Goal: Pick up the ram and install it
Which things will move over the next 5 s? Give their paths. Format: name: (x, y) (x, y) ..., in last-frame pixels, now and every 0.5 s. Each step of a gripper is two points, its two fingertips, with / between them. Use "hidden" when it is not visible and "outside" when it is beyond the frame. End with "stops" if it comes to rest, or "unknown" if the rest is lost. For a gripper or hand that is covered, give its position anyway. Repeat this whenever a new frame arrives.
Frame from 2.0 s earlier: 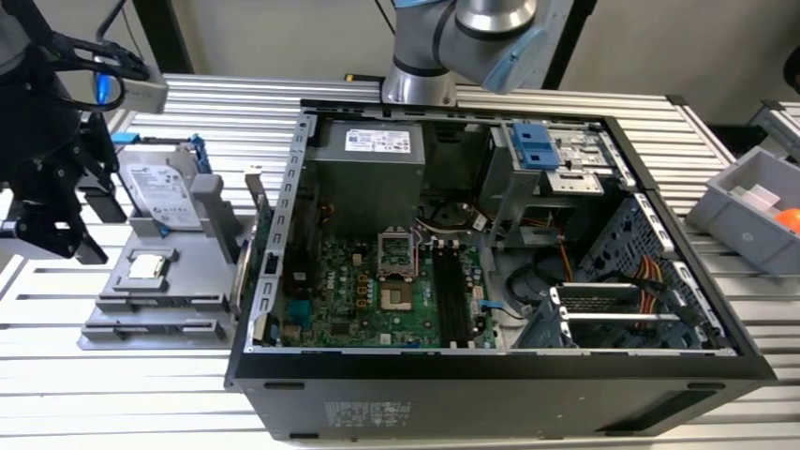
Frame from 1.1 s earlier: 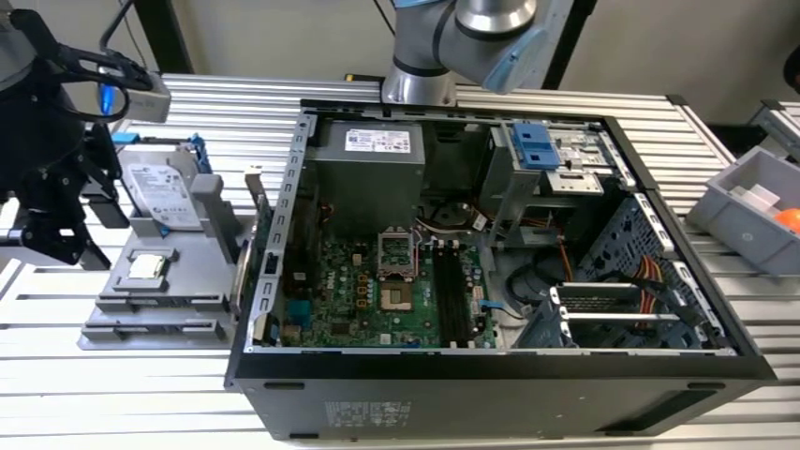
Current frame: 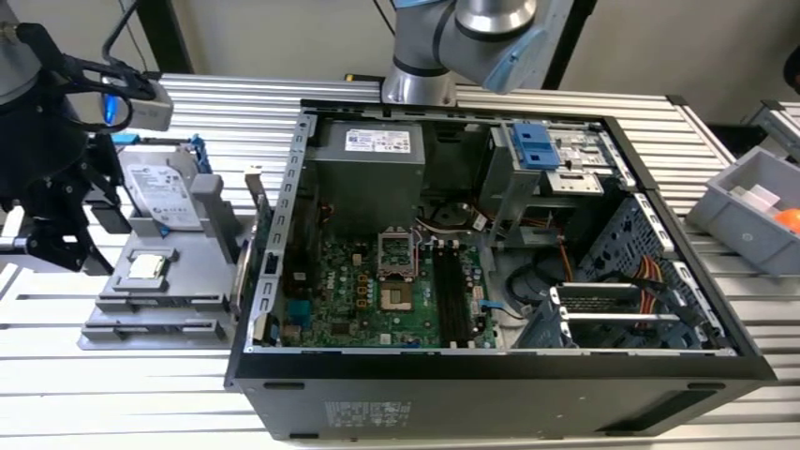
gripper: (121, 208)/(87, 283) (122, 211)/(88, 287) (123, 215)/(89, 290) (124, 217)/(90, 292) (126, 219)/(93, 294) (126, 221)/(94, 297) (126, 225)/(93, 301) (125, 229)/(92, 305) (125, 233)/(92, 310) (125, 237)/(92, 314) (127, 239)/(94, 317)

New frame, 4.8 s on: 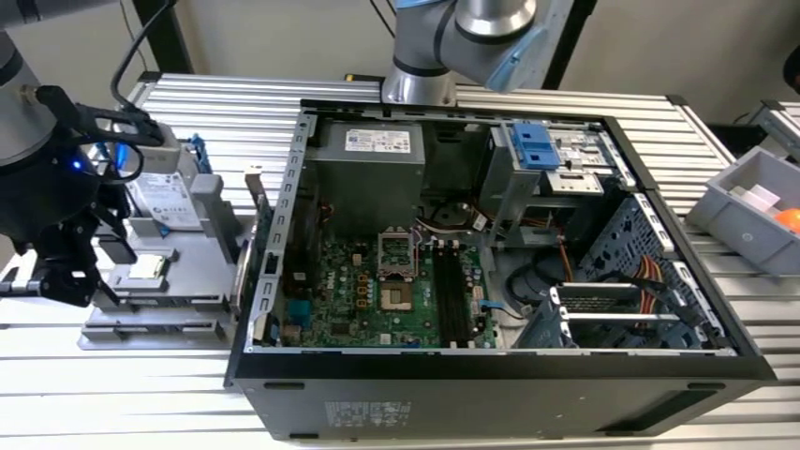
gripper: (126, 238)/(93, 316) (128, 241)/(95, 318) (130, 244)/(97, 321) (132, 247)/(100, 323) (134, 249)/(103, 325) (136, 251)/(105, 327) (137, 253)/(107, 329) (138, 255)/(108, 331) (139, 257)/(110, 333) stops

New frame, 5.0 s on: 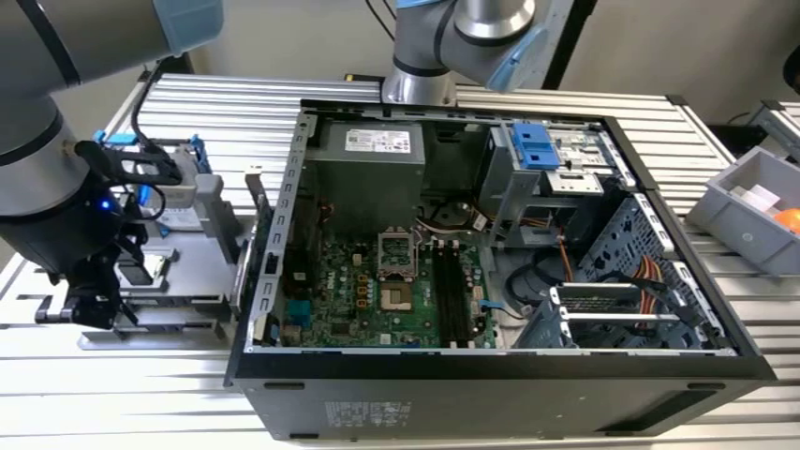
gripper: (142, 262)/(113, 336) (143, 264)/(115, 338) (145, 266)/(117, 340) (147, 268)/(119, 342) (147, 271)/(120, 345) (147, 275)/(120, 349) (149, 277)/(122, 351) (153, 280)/(126, 354) (155, 282)/(129, 356) stops

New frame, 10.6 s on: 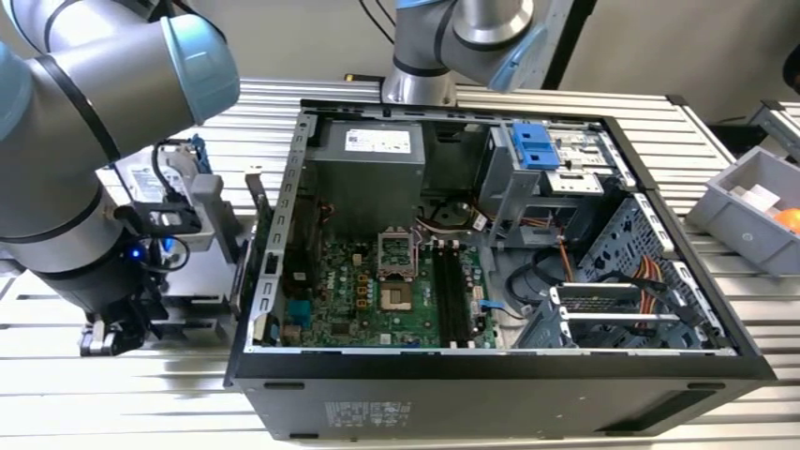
gripper: (160, 290)/(137, 361) (160, 290)/(137, 362) (160, 291)/(137, 363) (160, 291)/(137, 363) (160, 291)/(137, 363) (160, 291)/(137, 363) (160, 291)/(137, 363) (153, 330)/(153, 330) stops

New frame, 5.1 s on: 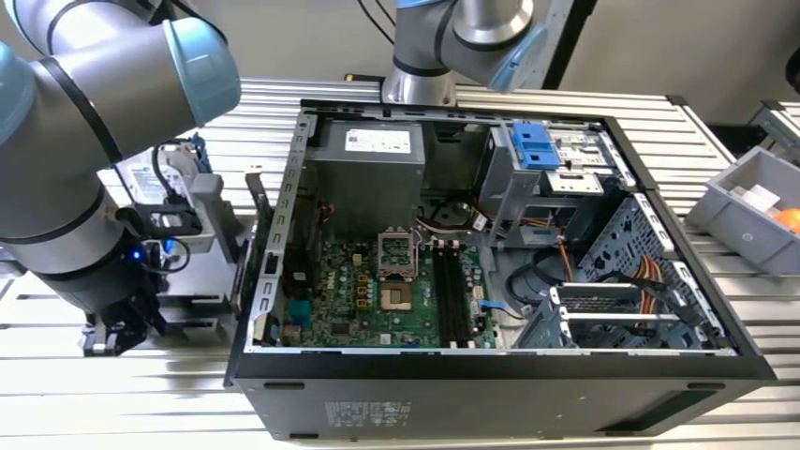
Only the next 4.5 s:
RAM stick: (151, 329) (151, 328) (150, 327) (148, 325) (146, 322) (144, 319) (141, 316) (139, 312) (135, 308) (132, 305)
gripper: (153, 331)/(153, 331) (153, 330)/(153, 330) (151, 328)/(151, 328) (149, 326)/(149, 326) (147, 324)/(147, 324) (146, 322)/(146, 322) (144, 319)/(144, 319) (141, 316)/(141, 316) (137, 310)/(137, 310) (135, 308)/(135, 308)

